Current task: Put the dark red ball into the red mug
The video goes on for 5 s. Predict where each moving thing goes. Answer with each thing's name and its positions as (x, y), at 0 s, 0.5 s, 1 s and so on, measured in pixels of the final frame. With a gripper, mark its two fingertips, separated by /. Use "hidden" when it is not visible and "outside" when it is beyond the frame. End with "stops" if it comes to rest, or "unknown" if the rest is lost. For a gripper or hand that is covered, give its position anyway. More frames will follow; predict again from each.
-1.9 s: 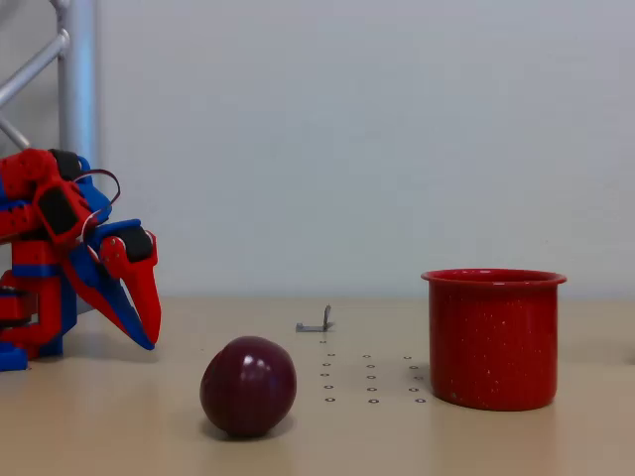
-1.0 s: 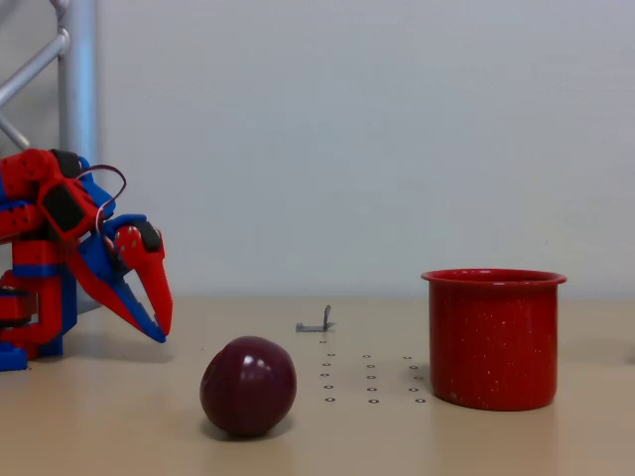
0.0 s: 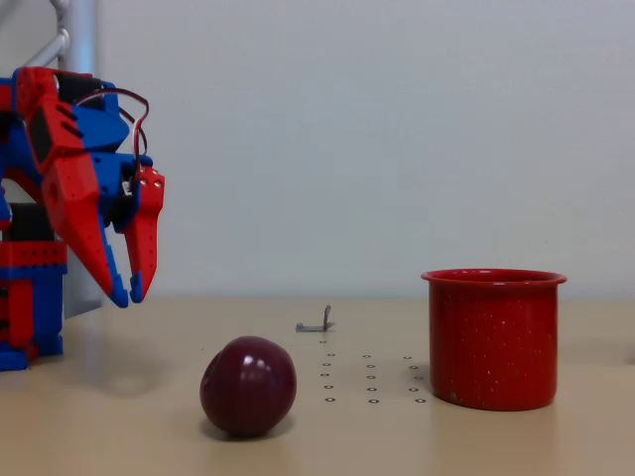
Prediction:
gripper: (135, 308)/(144, 307) (151, 277)/(257, 257) (191, 294)/(308, 270) (203, 335)/(310, 316) (151, 359)/(288, 337) (160, 382)/(293, 356) (175, 407)/(302, 376) (200, 424)/(314, 389) (206, 438)/(303, 406) (207, 441)/(295, 412) (215, 440)/(298, 411)

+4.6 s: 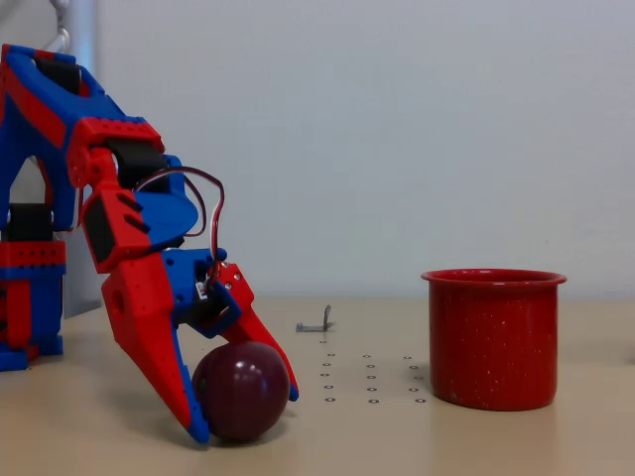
dark red ball: (241, 392) (260, 383) (279, 375) (312, 331) (333, 262) (373, 180) (397, 188) (428, 207) (452, 231) (476, 254) hidden
gripper: (208, 442)/(294, 413) (217, 439)/(301, 409) (251, 424)/(329, 392) (290, 377)/(362, 344) (318, 302)/(381, 272) (368, 216)/(419, 183) (391, 228)/(440, 193) (421, 247)/(468, 211) (447, 261)/(493, 223) (462, 252)/(518, 204) (458, 252)/(505, 211)

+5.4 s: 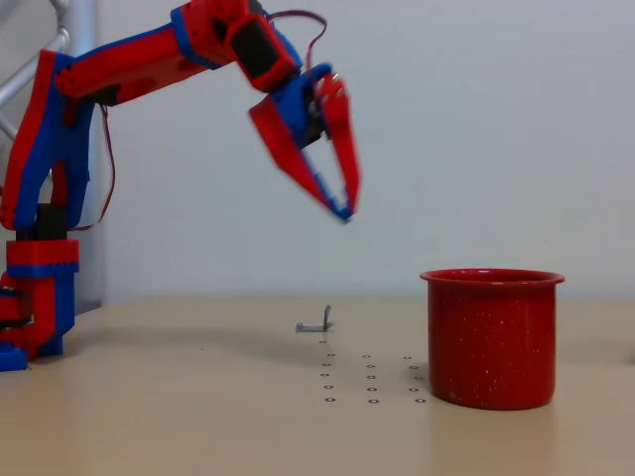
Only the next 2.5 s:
gripper: (353, 219)/(353, 219) (232, 243)/(232, 243) (160, 298)/(160, 298) (135, 353)/(135, 353) (154, 351)/(154, 351) (164, 343)/(164, 343)

